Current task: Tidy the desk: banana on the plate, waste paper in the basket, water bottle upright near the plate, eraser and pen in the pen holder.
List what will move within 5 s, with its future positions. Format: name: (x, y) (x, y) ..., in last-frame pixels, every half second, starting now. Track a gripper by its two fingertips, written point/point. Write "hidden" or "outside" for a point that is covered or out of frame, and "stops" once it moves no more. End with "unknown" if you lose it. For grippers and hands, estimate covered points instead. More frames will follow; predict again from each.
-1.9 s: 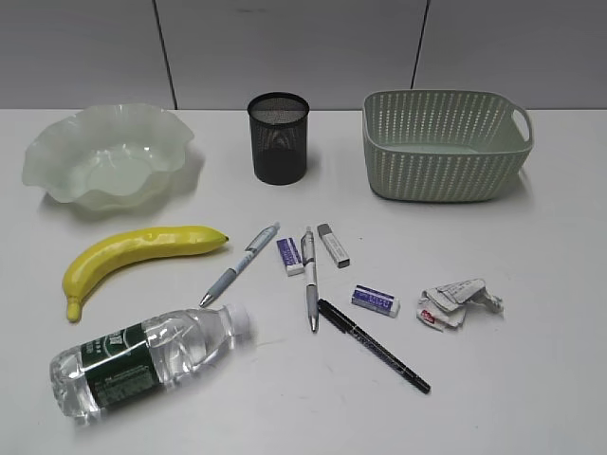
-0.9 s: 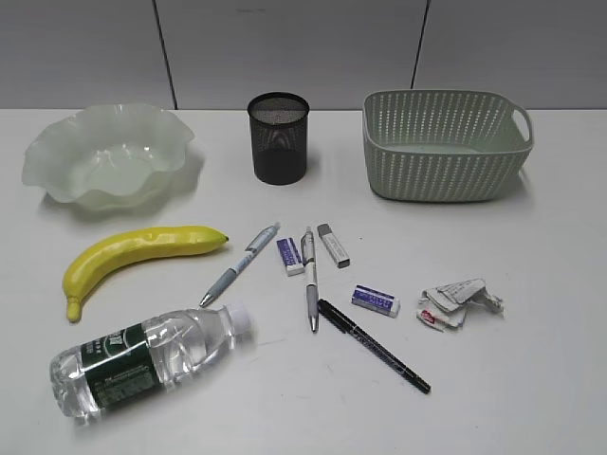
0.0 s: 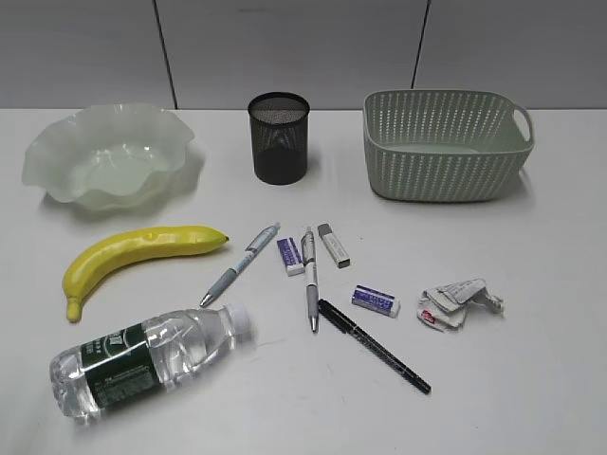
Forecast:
yellow banana: (133, 252) (133, 252) (133, 252) (133, 252) (135, 209) (117, 136) (89, 85) (104, 117) (118, 147) stops
robot's left gripper: outside outside (49, 236)/(85, 245) (76, 263)/(111, 280) (86, 262)/(108, 272) (67, 144)/(94, 153) (24, 131)/(52, 136) (22, 120)/(63, 123) (1, 104)/(44, 107) outside outside

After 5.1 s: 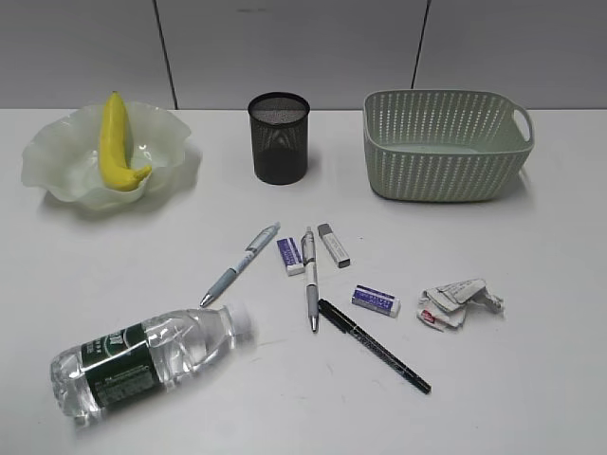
crumpled waste paper: (457, 302) (457, 302) (457, 302) (457, 302) (457, 304) (456, 269) (454, 209) (452, 149) (465, 137) (477, 149) (477, 149)
robot's right gripper: outside outside outside (554, 288)/(576, 235) (463, 299)/(478, 259) (465, 305)/(467, 298) (445, 118)/(448, 115) (452, 66)/(459, 62) (445, 82)/(487, 65) (516, 84)/(567, 71) outside

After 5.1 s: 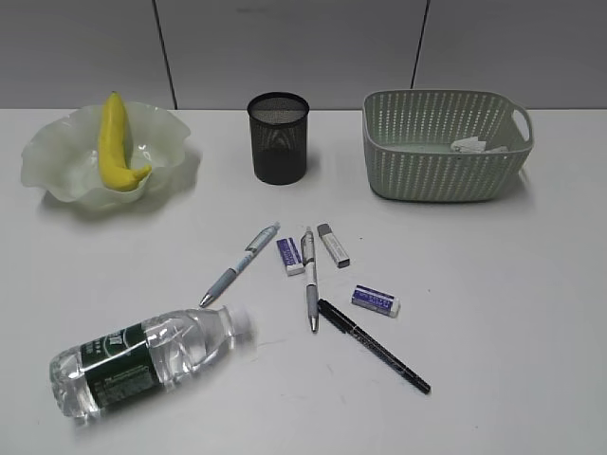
water bottle with green label: (146, 360) (146, 360) (146, 360) (146, 360) (146, 360) (129, 329) (100, 276) (71, 224) (79, 190) (116, 171) (138, 190)
robot's left gripper: outside outside outside/(20, 185) (152, 233)/(173, 268) (161, 278)/(186, 320) (178, 322)/(199, 368) (182, 327)/(200, 363) (152, 204)/(182, 235) (38, 156)/(88, 161) (99, 130)/(144, 137) (135, 171)/(175, 177)

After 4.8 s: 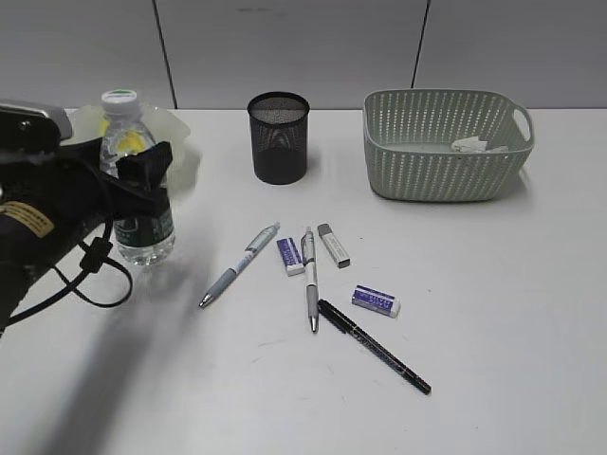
water bottle with green label: (137, 182) (142, 206) (137, 224) (126, 235) stops
robot's left gripper: (128, 148)/(169, 154) (137, 179)/(177, 185) (135, 182)/(175, 187) (123, 195)/(173, 203) (83, 110)/(139, 114) (20, 136)/(83, 150) outside outside stops
robot's right gripper: outside outside outside outside outside outside outside outside outside (446, 332)/(476, 301) (362, 330)/(390, 304)

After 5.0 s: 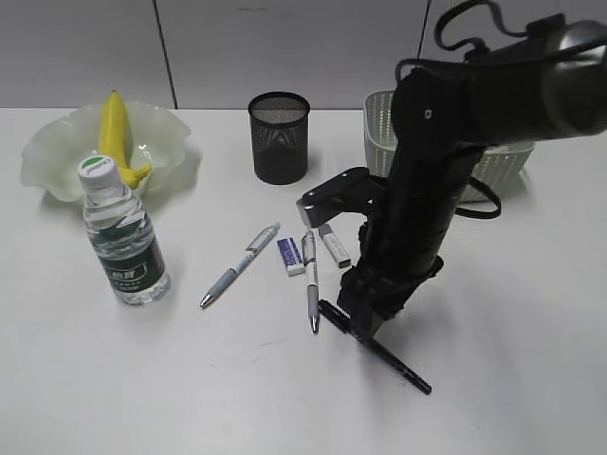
black marker pen: (373, 345) (372, 342) (354, 260) (336, 179) (316, 128) (294, 109) (280, 101) (290, 125) (292, 130) stops
robot's right gripper: (364, 330)/(393, 303) (364, 352)/(389, 328) (384, 352)/(390, 347) (371, 273)/(377, 269) (293, 51)/(300, 48) (270, 44)/(276, 42) (273, 84)/(283, 81) (257, 76)/(294, 67) (285, 62)/(327, 47) (443, 139)/(496, 114) (598, 342)/outside

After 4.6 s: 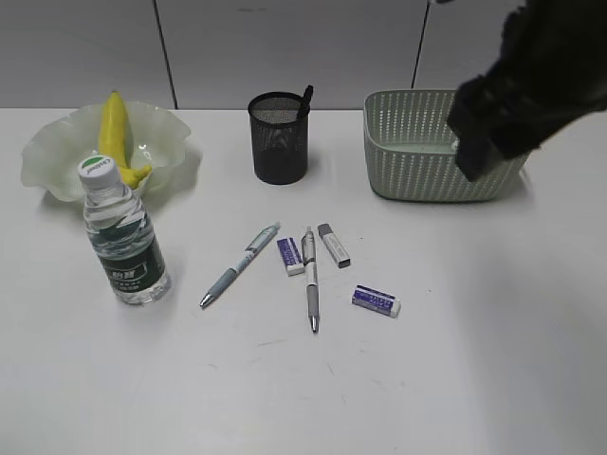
light blue pen: (239, 265) (239, 265) (239, 265) (239, 265) (239, 265) (239, 265) (238, 264) (238, 237) (263, 131) (288, 25) (286, 69)
robot's left gripper: outside outside outside (18, 116)/(68, 124) (217, 125)/(257, 137) (229, 202)/(260, 220) (224, 245)/(252, 264) (242, 245)/(248, 249) (273, 76)/(280, 79) (295, 6)/(303, 7) (298, 65)/(305, 67)
robot's right gripper: (472, 162)/(527, 135) outside outside stops

